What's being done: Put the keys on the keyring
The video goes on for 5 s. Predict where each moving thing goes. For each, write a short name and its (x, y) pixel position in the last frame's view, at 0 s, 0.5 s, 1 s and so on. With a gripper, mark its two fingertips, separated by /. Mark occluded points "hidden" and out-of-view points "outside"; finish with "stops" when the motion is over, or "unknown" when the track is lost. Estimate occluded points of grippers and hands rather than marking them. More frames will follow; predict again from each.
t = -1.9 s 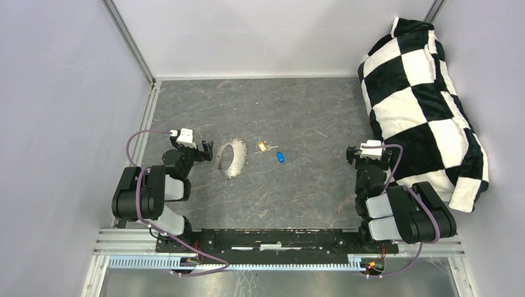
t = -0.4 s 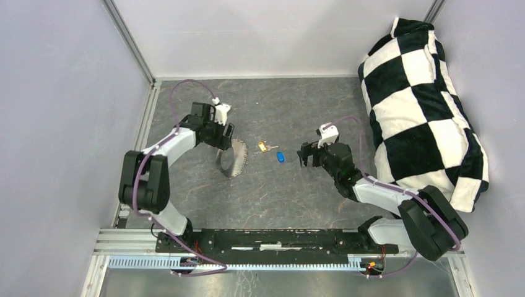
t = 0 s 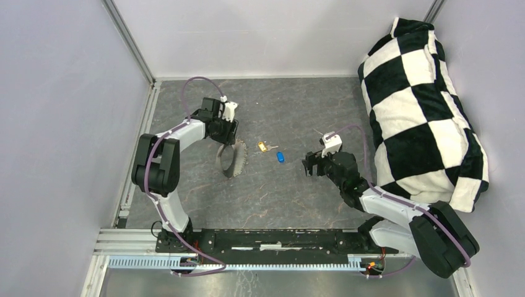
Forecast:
metal keyring plate: (232, 158) (232, 158) (234, 160) (249, 148) (258, 166) (263, 176) (263, 181) (260, 186) (261, 188) (261, 192) (258, 192)
robot's left gripper: (225, 138)/(235, 142) (233, 140)/(233, 140) (236, 140)/(236, 140) (242, 148)/(242, 148) (254, 168)/(254, 168) (260, 168)/(260, 168) (260, 170)/(260, 170) (259, 171)/(259, 171) (256, 169)/(255, 176) (253, 176)/(252, 182) (253, 179)/(253, 179)
robot's right gripper: (303, 160)/(322, 153) (303, 163)/(320, 156) (295, 163)/(308, 153) (277, 159)/(283, 144) (275, 167)/(277, 151) (270, 175)/(270, 163) (262, 174)/(262, 165) (260, 168)/(260, 167) (260, 171)/(260, 171) (258, 176)/(258, 176) (254, 176)/(254, 176)

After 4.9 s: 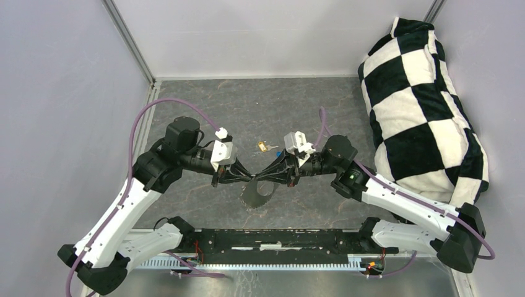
metal keyring plate: (258, 192) (258, 194) (250, 194) (250, 187) (249, 187) (246, 190) (245, 197) stops
robot's left gripper: (253, 179)/(253, 180) (254, 182)/(254, 182) (247, 184)/(247, 184) (245, 183)/(245, 183) (246, 182)/(246, 182) (242, 186)/(242, 186) (241, 191)/(241, 191) stops
robot's right gripper: (255, 176)/(255, 176) (254, 179)/(253, 172) (273, 180)/(272, 164) (268, 181)/(268, 170) (265, 173)/(266, 158) (280, 147)/(291, 140) (277, 155)/(286, 149) (280, 154)/(285, 147) (282, 157)/(286, 151) (279, 153)/(283, 147) (278, 153)/(280, 149)

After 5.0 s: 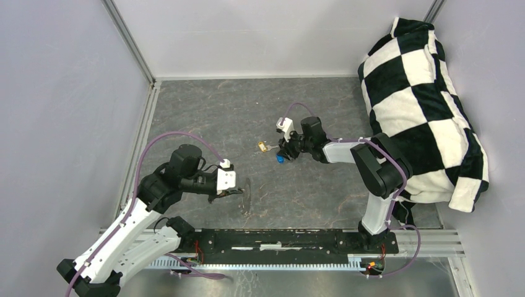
blue-tagged key: (281, 158) (281, 158) (281, 158) (281, 158) (281, 158) (281, 157) (279, 162) (275, 169) (264, 179) (258, 189) (255, 197)
robot's right gripper: (278, 153)/(280, 148) (279, 154)/(279, 154) (284, 159)/(284, 158) (276, 156)/(282, 150) (278, 151)/(281, 148) (278, 151)/(280, 149) (281, 153)/(281, 153) (273, 163)/(273, 163) (264, 173)/(264, 173) (259, 192)/(259, 192) (251, 198)/(251, 198)

